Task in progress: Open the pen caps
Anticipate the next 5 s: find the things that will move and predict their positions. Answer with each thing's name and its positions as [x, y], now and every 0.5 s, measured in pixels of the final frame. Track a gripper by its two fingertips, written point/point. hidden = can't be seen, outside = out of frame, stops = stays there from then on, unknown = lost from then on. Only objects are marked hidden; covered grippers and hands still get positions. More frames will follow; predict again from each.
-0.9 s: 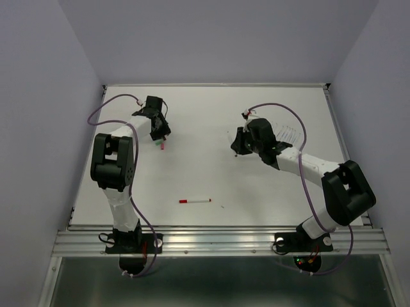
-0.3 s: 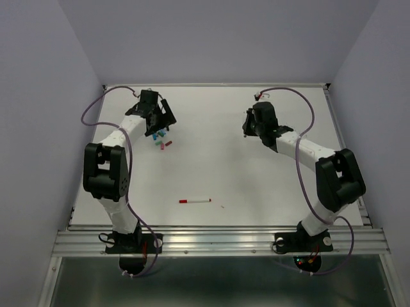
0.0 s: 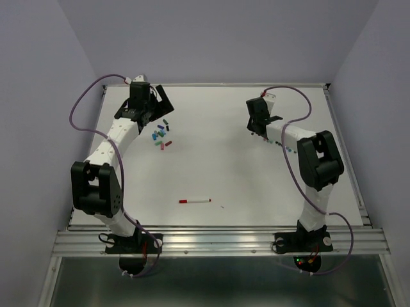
white pen with brown end: [256, 123] [264, 127] stops
white pen with red end: [197, 201] [197, 201] [197, 201] [197, 201] [197, 201] [197, 201] [197, 201] [198, 190] [208, 141] [199, 136] [197, 137]
red pen cap: [183, 201] [183, 201] [183, 201] [183, 201] [183, 201] [183, 201] [183, 201] [186, 187] [203, 132] hidden hidden
robot's left gripper: [155, 116]/[172, 107] [155, 119]/[173, 111] [155, 121]/[172, 113] [155, 122]/[173, 113] [155, 123]/[172, 115] [154, 127]/[171, 118] [153, 127]/[171, 118] [154, 126]/[171, 117] [173, 124]/[188, 117] [188, 124]/[195, 121] [192, 121]/[192, 121]
robot's right gripper: [255, 125]/[257, 125] [263, 127]/[265, 128] [263, 129]/[266, 130] [257, 122]/[272, 127] [226, 137]/[244, 130] [196, 206]/[199, 186] [194, 209]/[197, 190] [196, 191]/[196, 190] [202, 139]/[202, 139] [195, 134]/[195, 134] [194, 135]/[195, 135]

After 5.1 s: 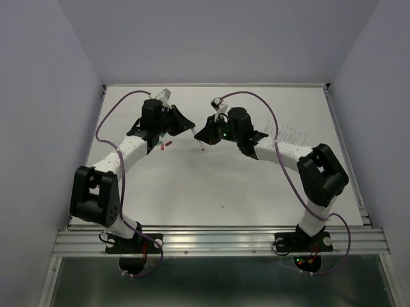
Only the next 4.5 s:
white pen with red end: [197, 138] [214, 173] [224, 155] [233, 145] [241, 139] [252, 123] [259, 125] [262, 126] stops
robot's left gripper: [192, 124]/[192, 124] [158, 102]/[158, 101] [162, 128]/[163, 127] [164, 134]/[167, 132] [161, 136]/[171, 130] [151, 113]/[169, 103] [151, 115]/[168, 106] stops
robot's right gripper: [195, 138]/[196, 138] [211, 172]/[212, 172] [220, 149]/[221, 149] [231, 144]/[232, 144] [240, 137]/[241, 137] [253, 121]/[254, 122] [261, 124]/[262, 124] [263, 124]/[264, 124] [262, 125]/[264, 126] [258, 121]/[270, 125]

